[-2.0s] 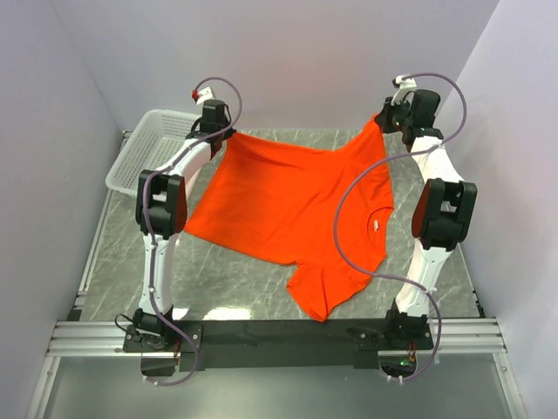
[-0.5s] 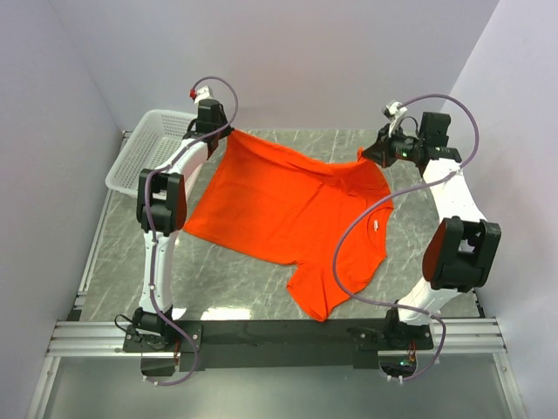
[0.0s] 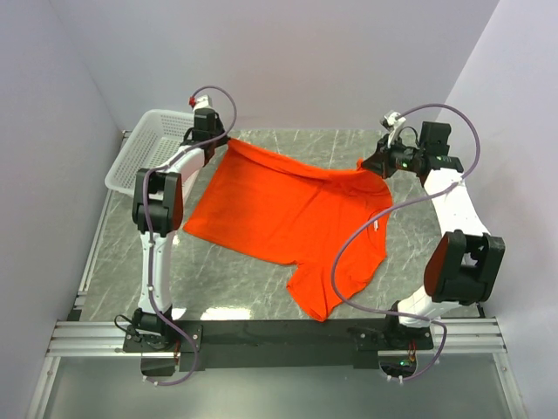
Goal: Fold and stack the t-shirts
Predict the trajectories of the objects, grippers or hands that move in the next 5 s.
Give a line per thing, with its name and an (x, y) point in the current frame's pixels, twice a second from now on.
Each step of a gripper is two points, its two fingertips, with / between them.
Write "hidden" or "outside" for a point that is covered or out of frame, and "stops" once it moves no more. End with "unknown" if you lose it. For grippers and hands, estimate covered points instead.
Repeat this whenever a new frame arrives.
robot's left gripper: (226, 134)/(226, 134) (224, 126)/(224, 126) (223, 136)/(223, 136) (222, 142)/(222, 142) (219, 147)/(219, 147) (218, 151)/(218, 151) (218, 153)/(218, 153) (217, 156)/(217, 156) (213, 153)/(218, 152) (219, 157)/(227, 155) (224, 164)/(231, 163)
robot's right gripper: (361, 164)/(361, 164) (354, 171)/(354, 171) (350, 186)/(350, 186) (345, 197)/(345, 197) (345, 208)/(345, 208) (344, 216)/(344, 216) (343, 221)/(343, 221) (343, 224)/(343, 224) (345, 227)/(345, 227) (346, 233)/(346, 233) (345, 242)/(345, 242)

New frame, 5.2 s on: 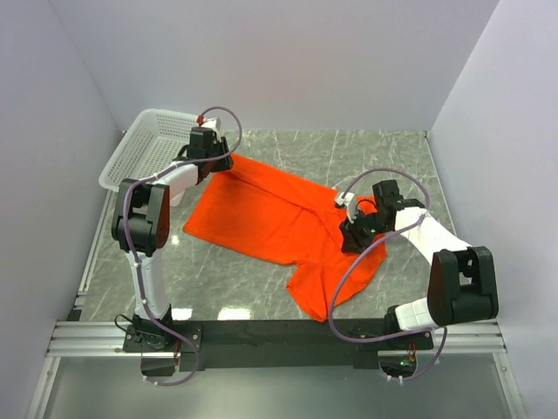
robot's left gripper: (226, 163)/(233, 162) (235, 157)/(242, 156) (226, 156)/(235, 155) (212, 163)/(221, 162) (205, 169)/(215, 168) (211, 175)/(220, 174) (214, 179)/(223, 177) (215, 179)/(224, 177) (215, 179)/(224, 177) (216, 178)/(225, 177) (230, 172)/(237, 170)
robot's right gripper: (341, 250)/(345, 242) (335, 217)/(344, 213) (333, 216)/(342, 215) (334, 218)/(335, 218) (324, 223)/(324, 223) (319, 244)/(322, 241) (334, 229)/(340, 222) (333, 236)/(338, 230) (332, 240)/(332, 240) (321, 258)/(323, 253) (344, 216)/(348, 214)

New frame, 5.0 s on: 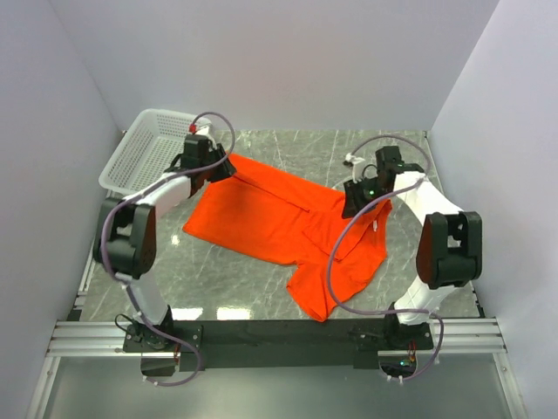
robot's left gripper: (229, 173)/(236, 171) (230, 171)/(236, 169) (233, 164)/(239, 162) (234, 161)/(240, 159) (235, 161)/(240, 159) (232, 166)/(238, 163) (230, 165)/(235, 162) (230, 163)/(236, 160) (230, 139)/(241, 134) (198, 160)/(214, 154) (179, 217)/(189, 206)
robot's right gripper: (343, 216)/(347, 214) (383, 207)/(390, 209) (378, 205)/(385, 209) (378, 201)/(384, 205) (376, 206)/(380, 209) (380, 210)/(380, 210) (384, 224)/(384, 224) (383, 229)/(386, 232) (387, 210)/(398, 211) (351, 248)/(353, 237) (328, 299)/(319, 285)

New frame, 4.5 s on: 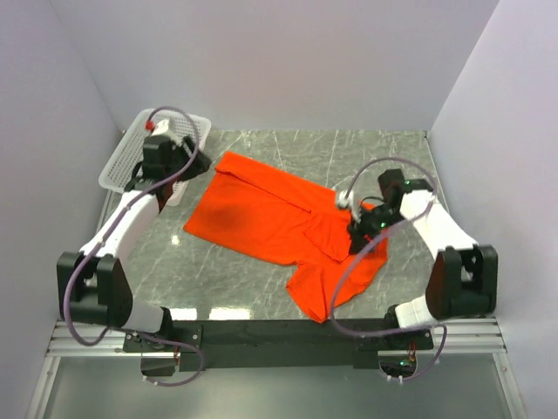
orange t-shirt: (296, 227) (296, 227) (296, 227) (296, 227) (296, 227) (296, 227) (296, 223) (296, 219) (297, 217) stops
robot's left gripper: (194, 166)/(210, 160) (179, 218)/(189, 207) (183, 234)/(190, 225) (185, 226)/(185, 226) (186, 226)/(186, 226) (186, 227)/(186, 227) (185, 216)/(185, 216) (184, 199)/(184, 199) (187, 189)/(187, 189) (193, 188)/(193, 188) (194, 187)/(194, 187)
robot's right gripper: (349, 253)/(350, 240) (328, 301)/(318, 288) (329, 301)/(321, 287) (335, 312)/(326, 298) (325, 324)/(316, 313) (319, 321)/(319, 321) (330, 275)/(330, 275) (348, 258)/(348, 258) (348, 243)/(348, 243) (349, 225)/(349, 225) (355, 215)/(355, 215)

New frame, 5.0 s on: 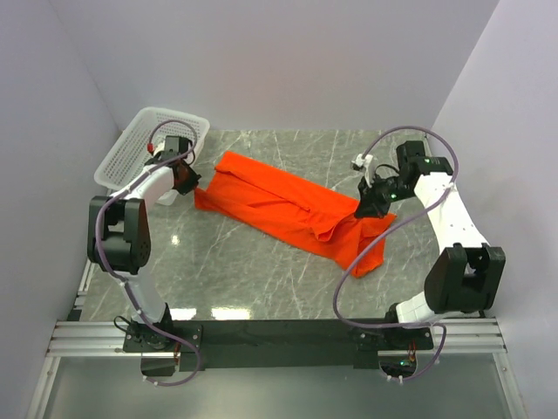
orange t-shirt: (298, 214) (300, 212) (300, 212) (300, 212) (299, 220) (298, 223) (295, 226) (294, 226) (296, 223) stops
robot's left gripper: (194, 187)/(194, 187) (204, 179)/(204, 179) (206, 179)/(206, 179) (207, 179)/(207, 179) (206, 186)/(206, 186) (199, 194)/(199, 194) (190, 219)/(190, 219) (184, 228)/(184, 228) (189, 201)/(189, 201) (199, 186)/(199, 186) (198, 198)/(198, 198)
robot's right gripper: (355, 215)/(355, 215) (356, 211)/(356, 211) (360, 207)/(360, 207) (360, 208)/(360, 208) (330, 283)/(330, 283) (339, 301)/(339, 301) (347, 303)/(347, 303) (347, 298)/(347, 298) (339, 283)/(339, 283) (339, 256)/(339, 256) (340, 241)/(340, 241)

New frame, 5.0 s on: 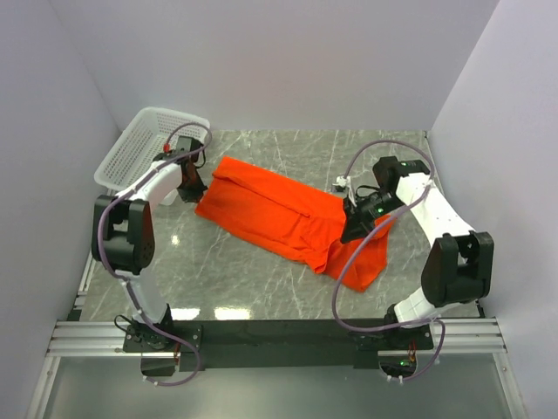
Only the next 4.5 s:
robot's left gripper: (198, 200)/(198, 200) (189, 229)/(189, 229) (182, 233)/(182, 233) (185, 214)/(185, 214) (186, 221)/(186, 221) (186, 227)/(186, 227) (188, 217)/(188, 217) (190, 206)/(190, 206) (197, 200)/(197, 200) (200, 197)/(200, 197)
robot's right gripper: (341, 241)/(341, 241) (347, 249)/(347, 249) (350, 254)/(350, 254) (347, 253)/(347, 253) (349, 229)/(349, 229) (353, 227)/(353, 227) (355, 223)/(355, 223) (360, 220)/(360, 220) (360, 220)/(360, 220) (363, 216)/(363, 216)

